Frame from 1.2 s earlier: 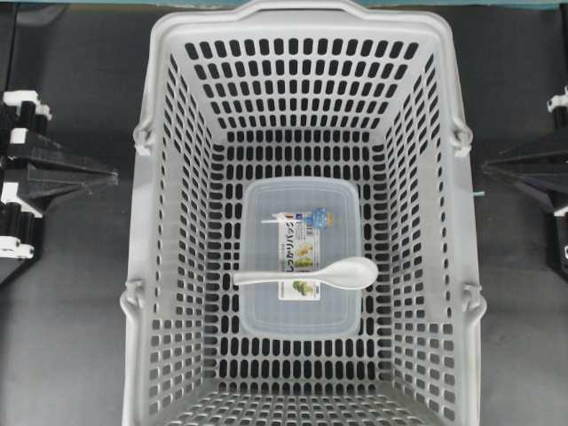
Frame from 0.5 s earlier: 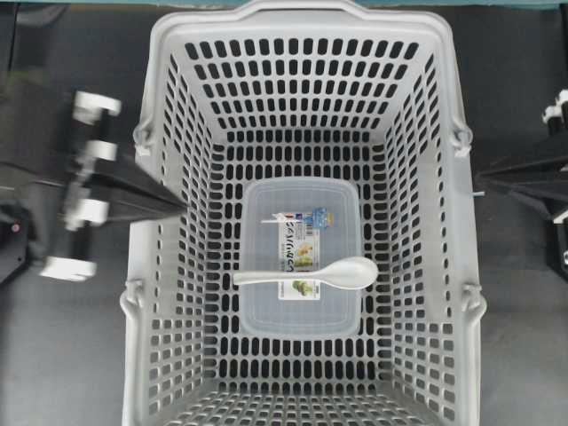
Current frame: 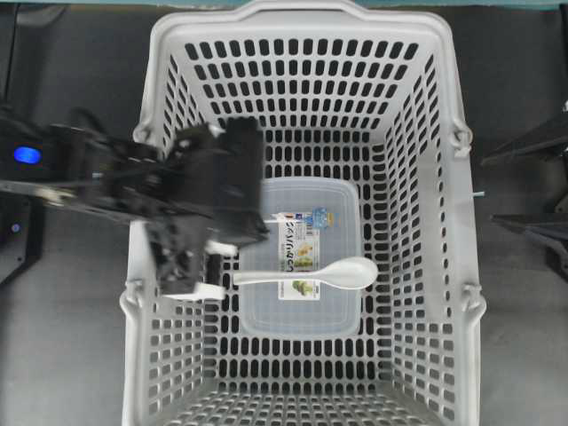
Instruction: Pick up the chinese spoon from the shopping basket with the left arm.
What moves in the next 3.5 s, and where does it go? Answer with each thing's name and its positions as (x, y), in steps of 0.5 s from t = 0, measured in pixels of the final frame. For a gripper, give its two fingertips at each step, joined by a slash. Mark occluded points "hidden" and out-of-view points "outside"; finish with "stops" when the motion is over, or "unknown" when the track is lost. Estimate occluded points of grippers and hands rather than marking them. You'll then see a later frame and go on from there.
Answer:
white chinese spoon: (317, 274) (317, 274) (317, 274) (316, 265) (316, 255) (315, 246) stops
robot's left gripper: (270, 226)/(268, 246) (314, 235)/(307, 299) (308, 247)/(304, 302) (314, 262)/(313, 276) (306, 234)/(305, 251) stops

